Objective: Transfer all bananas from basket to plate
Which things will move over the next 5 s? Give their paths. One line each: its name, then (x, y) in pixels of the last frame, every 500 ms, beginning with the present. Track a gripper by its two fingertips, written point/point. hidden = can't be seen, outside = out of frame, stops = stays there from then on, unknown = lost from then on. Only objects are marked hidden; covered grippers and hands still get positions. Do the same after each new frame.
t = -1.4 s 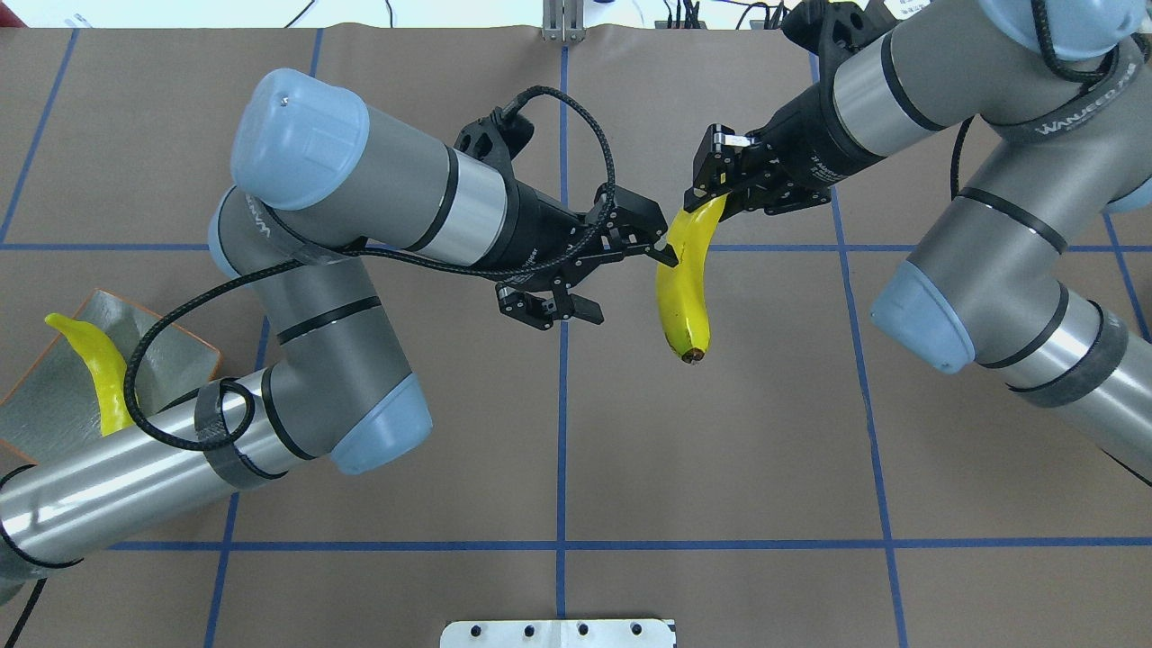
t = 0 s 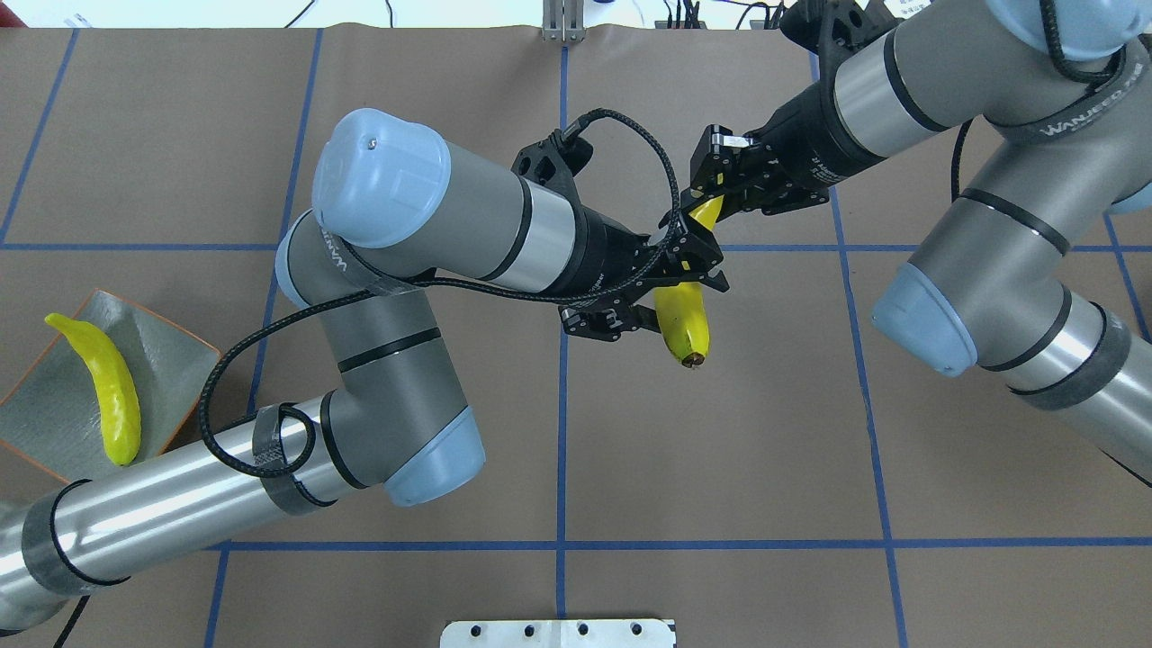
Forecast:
yellow banana: (684, 277) (684, 276) (684, 276) (643, 263) (502, 243) (332, 250) (217, 278) (178, 302) (156, 320) (135, 347) (114, 378)
greenish-yellow banana: (106, 383) (106, 383) (106, 383) (106, 383) (106, 383) (106, 383) (106, 383) (106, 383) (106, 383) (99, 391) (89, 403)
robot's left gripper: (664, 323)/(723, 282) (681, 316)/(707, 297) (678, 317)/(704, 299) (644, 316)/(669, 298) (512, 289)/(531, 267) (326, 293)/(341, 271) (234, 317)/(246, 293) (175, 350)/(190, 328) (161, 367)/(176, 346) (154, 372)/(170, 350) (113, 401)/(153, 346)
robot's right gripper: (684, 205)/(710, 214) (683, 204)/(709, 213) (675, 194)/(729, 215) (698, 170)/(767, 201) (786, 151)/(850, 188) (835, 159)/(898, 194) (841, 162)/(904, 195) stops

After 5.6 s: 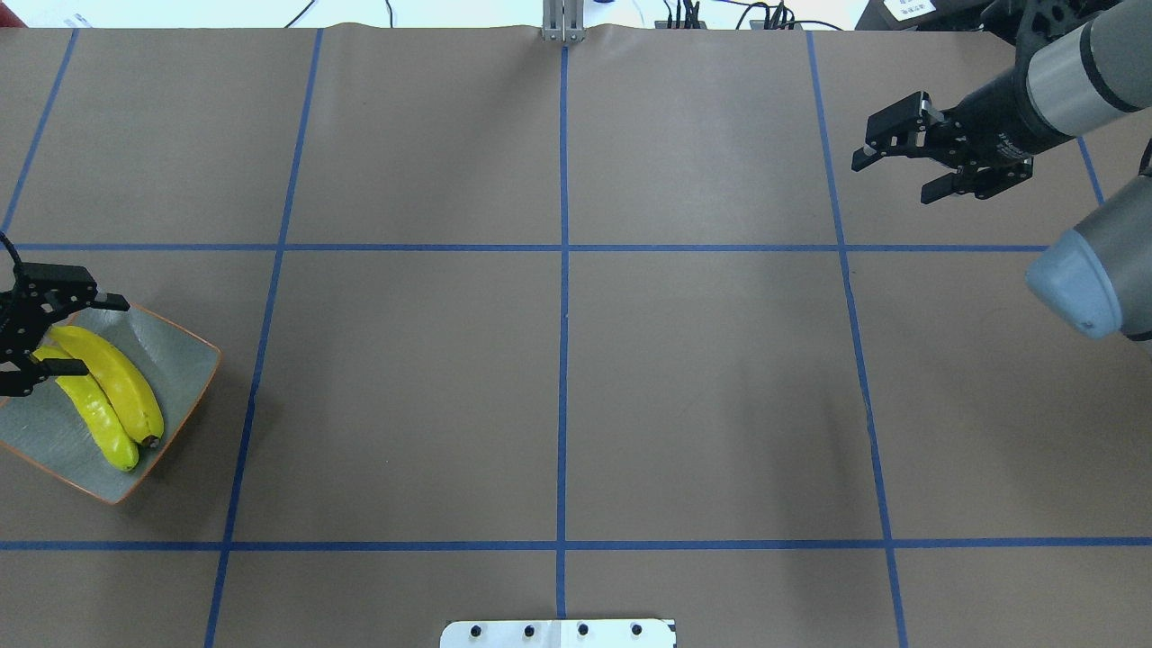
robot's left gripper: (87, 366)/(126, 308) (80, 316)/(129, 269) (116, 284)/(166, 238) (132, 276)/(182, 231) (144, 270)/(194, 226) (150, 267)/(199, 223) (149, 268)/(199, 224) (149, 269)/(198, 225) (148, 272)/(198, 229) stops
robot's right gripper: (857, 166)/(921, 196) (960, 182)/(1025, 195) (1123, 209)/outside outside outside outside outside outside outside outside outside

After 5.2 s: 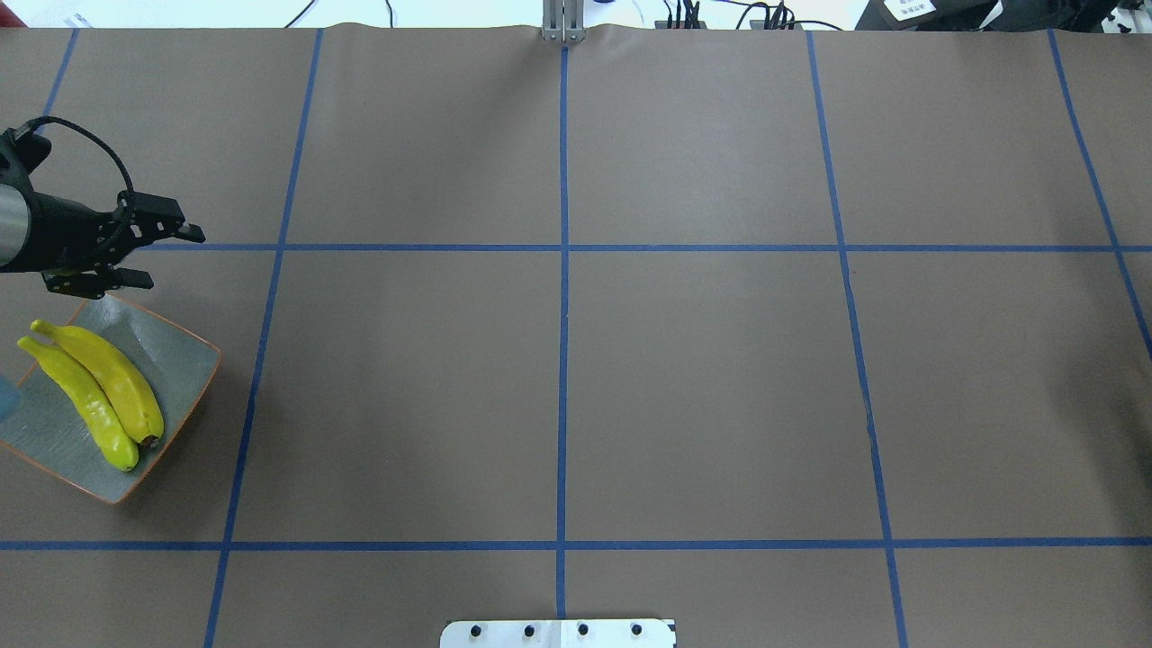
large yellow banana: hidden hidden hidden hidden hidden hidden hidden (763, 216) (694, 225) (622, 238) (578, 259)
robot's left gripper: (153, 278)/(201, 237) (153, 278)/(201, 237) (154, 278)/(202, 237) (156, 276)/(204, 235) (159, 274)/(207, 233) (174, 266)/(222, 225) (202, 258)/(250, 217) (228, 241)/(275, 201) (275, 222)/(320, 179) (362, 217)/(409, 173) (429, 225)/(478, 183)
robot's right gripper: outside outside outside outside outside (1116, 212)/(1141, 201) (915, 196)/(943, 187) (758, 228)/(790, 219) (665, 244)/(698, 237) (602, 256)/(634, 247) (552, 277)/(584, 266)

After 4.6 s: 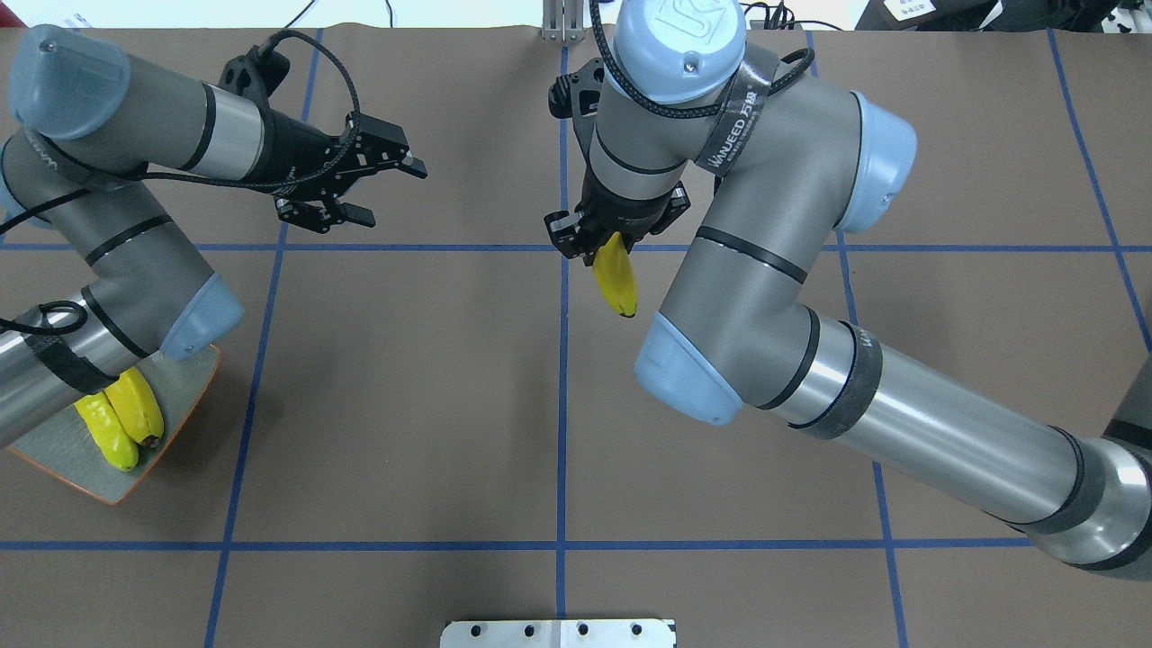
large yellow banana: (610, 241) (570, 263) (537, 284) (532, 286) stops
robot's left gripper: (374, 217)/(421, 174) (440, 226)/(491, 184) (463, 227)/(515, 186) (468, 233)/(519, 193) (476, 244)/(527, 205) (490, 262)/(541, 225) (506, 275)/(549, 246) (514, 280)/(552, 255) (521, 278)/(550, 260) stops
robot's right gripper: (591, 259)/(624, 249) (546, 282)/(578, 271) (518, 312)/(550, 299) (513, 318)/(545, 306) (509, 317)/(540, 304) (508, 317)/(539, 304) (506, 317)/(538, 304) (507, 318)/(538, 306) (508, 319)/(539, 306) (507, 320)/(538, 306) (495, 327)/(565, 298)

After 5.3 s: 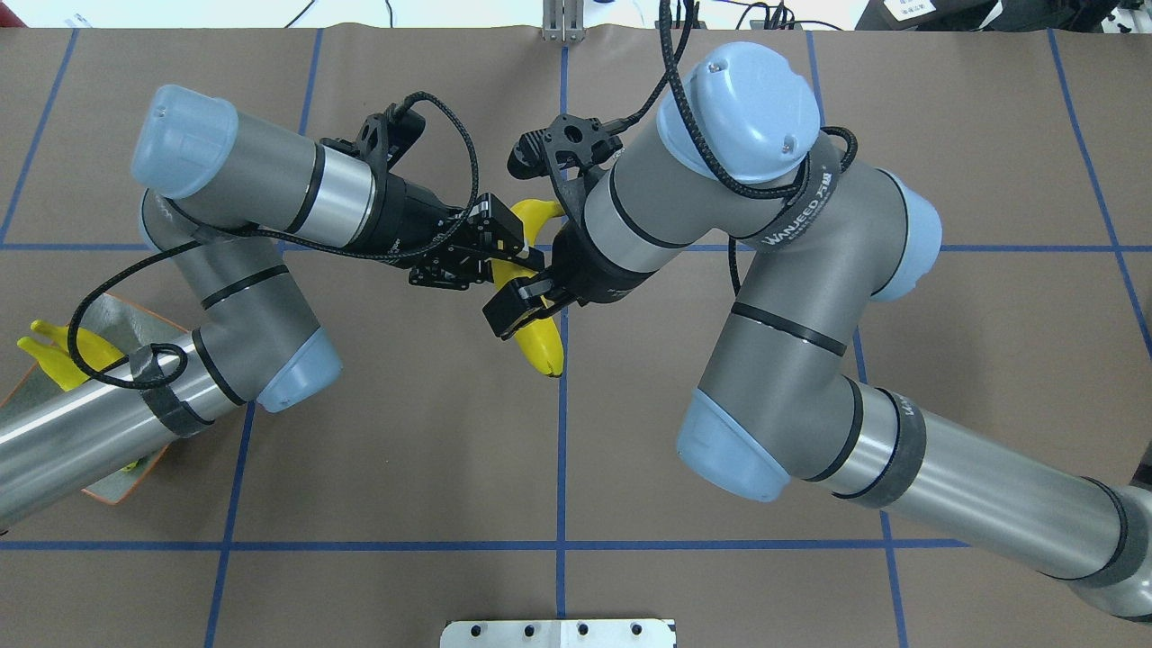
large yellow banana: (524, 284) (509, 278) (460, 270) (320, 259) (180, 248) (94, 232) (85, 208) (67, 206) (36, 236) (11, 266) (18, 290)
robot's left gripper: (520, 279)/(543, 264) (511, 280)/(533, 266) (474, 263)/(495, 245) (347, 256)/(366, 234) (156, 215)/(172, 194) (92, 242)/(108, 229) (89, 223)/(106, 213) (62, 175)/(86, 173) outside/(17, 216) outside/(19, 285) outside/(25, 307)
robot's right gripper: (504, 330)/(575, 300) (539, 329)/(610, 299) (637, 280)/(708, 265) (704, 236)/(777, 231) (726, 232)/(798, 229) (729, 232)/(801, 229) (729, 232)/(801, 229) (729, 233)/(801, 230) (735, 238)/(807, 234) stops

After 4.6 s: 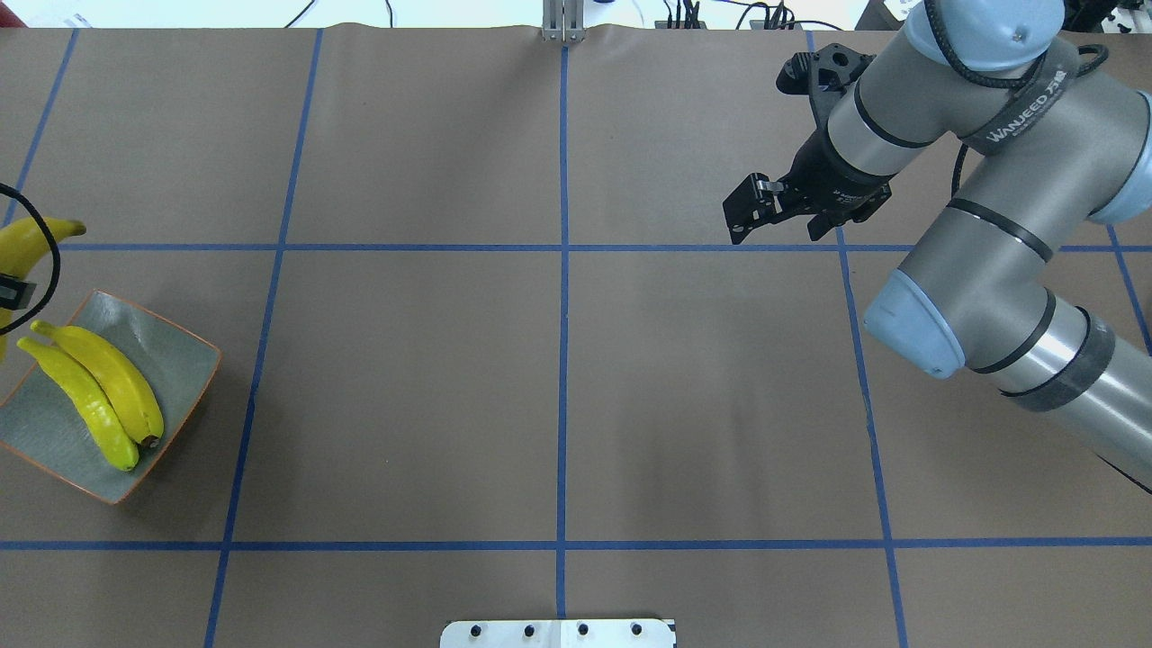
large yellow banana: (14, 272) (19, 294) (27, 318) (55, 350) (74, 372) (85, 388) (95, 398) (101, 405) (101, 408) hidden hidden
robot's left gripper: outside/(23, 291) outside/(26, 310) (2, 307)/(40, 325) (32, 335)/(67, 354) (51, 350)/(84, 370) (64, 363)/(96, 383) (80, 367)/(110, 388) (71, 365)/(136, 408) (80, 363)/(151, 409) (120, 344)/(192, 392) (199, 301)/(273, 349)
robot's right gripper: (736, 239)/(808, 235) (737, 239)/(808, 236) (739, 241)/(810, 237) (748, 246)/(816, 241) (750, 247)/(818, 243) (753, 249)/(820, 245) (754, 249)/(822, 245) (755, 249)/(823, 245) (756, 250)/(824, 245) (769, 245)/(836, 241) (853, 227)/(920, 219)

